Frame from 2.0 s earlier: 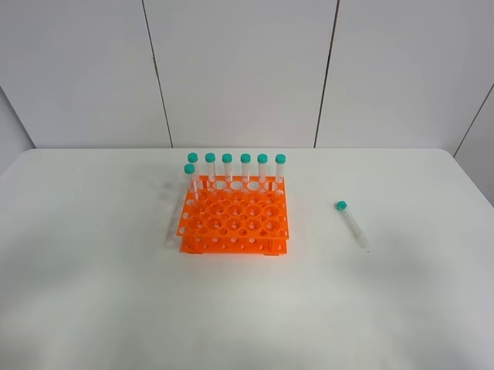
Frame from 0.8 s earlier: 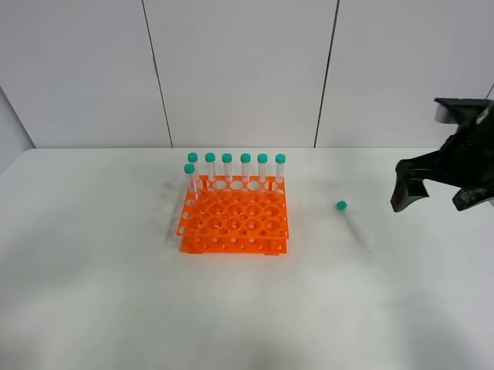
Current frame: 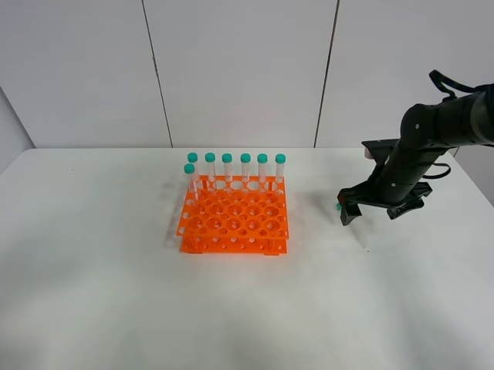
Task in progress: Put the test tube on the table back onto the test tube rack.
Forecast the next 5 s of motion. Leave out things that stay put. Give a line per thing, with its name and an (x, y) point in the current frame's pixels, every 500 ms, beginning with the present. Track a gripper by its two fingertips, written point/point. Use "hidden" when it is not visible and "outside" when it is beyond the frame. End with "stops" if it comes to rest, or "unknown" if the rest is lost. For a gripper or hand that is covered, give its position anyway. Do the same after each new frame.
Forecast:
clear test tube with green cap: (353, 224) (353, 224) (353, 224) (353, 224) (354, 221) (358, 210) (367, 149) (332, 145) (283, 177) (278, 181) (278, 183)
right gripper: (345, 224)/(391, 217) (341, 234)/(386, 227) (340, 234)/(384, 228) (343, 237)/(382, 231) (354, 235)/(374, 231) (360, 224)/(372, 222) (372, 168)/(380, 164) (341, 170)/(349, 164) (292, 198)/(300, 193) (286, 201)/(294, 197) (285, 203)/(293, 198)

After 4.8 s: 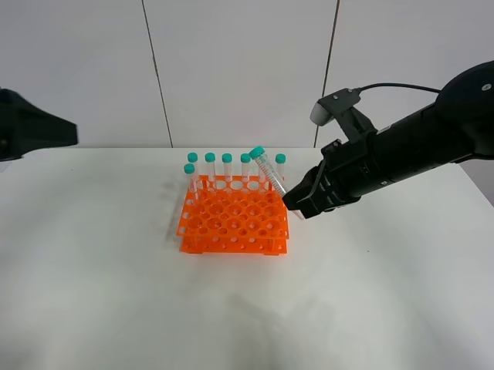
left gripper: (76, 134)/(22, 154) (161, 110)/(134, 144) (241, 126)/(207, 152) (275, 140)/(242, 161) (274, 147)/(247, 164) (273, 147)/(248, 163) (268, 150)/(254, 160) stops
right gripper: (286, 202)/(293, 197) (285, 204)/(293, 200) (285, 204)/(293, 200) (285, 204)/(293, 200) (285, 203)/(293, 198) (285, 203)/(293, 198) (285, 203)/(293, 198) (285, 202)/(294, 197) (283, 181)/(315, 175) (367, 161)/(429, 151) (423, 189)/(492, 180)

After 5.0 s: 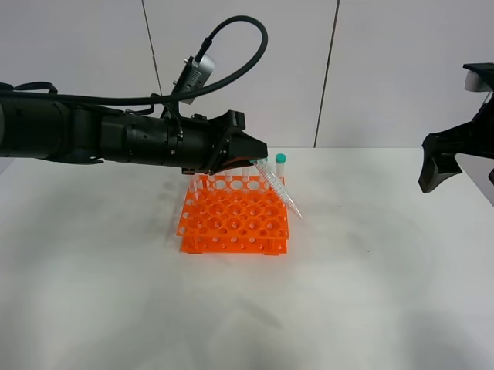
clear test tube with green cap: (275, 184) (277, 186) (281, 187) (281, 188) (272, 185) (234, 167) (219, 161) (219, 175) (211, 171) stops
left gripper: (266, 151)/(255, 159) (268, 151)/(257, 159) (270, 152)/(259, 160) (271, 152)/(259, 160) (264, 151)/(253, 159) (235, 137)/(223, 138) (227, 144)/(215, 137) (233, 170)/(221, 158) (225, 163)/(213, 154) (228, 169)/(216, 159) (227, 168)/(215, 157)
right gripper: (423, 189)/(492, 180) (465, 284)/(492, 281) outside outside outside outside outside outside outside outside outside

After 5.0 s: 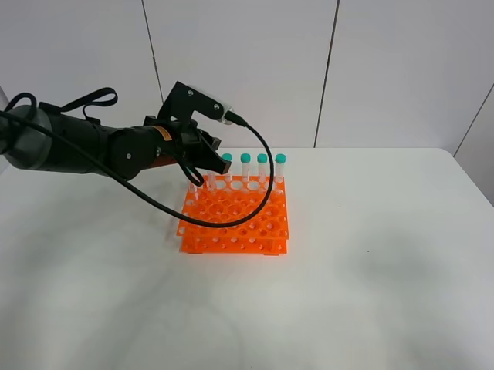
clear test tube with green cap: (211, 173) (210, 173) (210, 173) (211, 177) (211, 181) (211, 187) (211, 187) (211, 187) (213, 187) stops
left gripper: (227, 168)/(215, 156) (224, 169)/(213, 156) (224, 168)/(212, 156) (225, 174)/(213, 162) (226, 179)/(215, 167) (223, 188)/(213, 173) (223, 190)/(212, 174) (224, 189)/(213, 174) (226, 189)/(215, 174) stops

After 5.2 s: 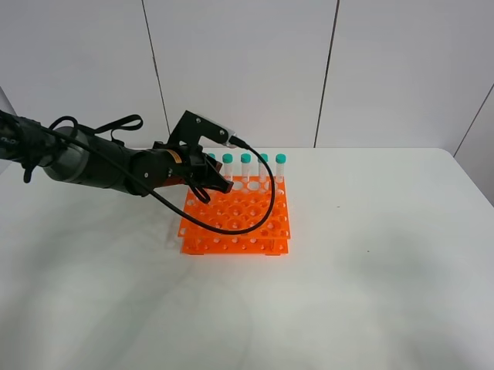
clear test tube with green cap: (215, 187) (215, 187) (213, 189) (212, 190) (206, 186) stops
left gripper: (229, 188)/(218, 174) (229, 187)/(217, 174) (228, 189)/(216, 176) (228, 192)/(221, 174) (224, 165)/(226, 149) (175, 182)/(145, 177) (116, 206)/(67, 207) (50, 232)/(3, 233) outside outside outside

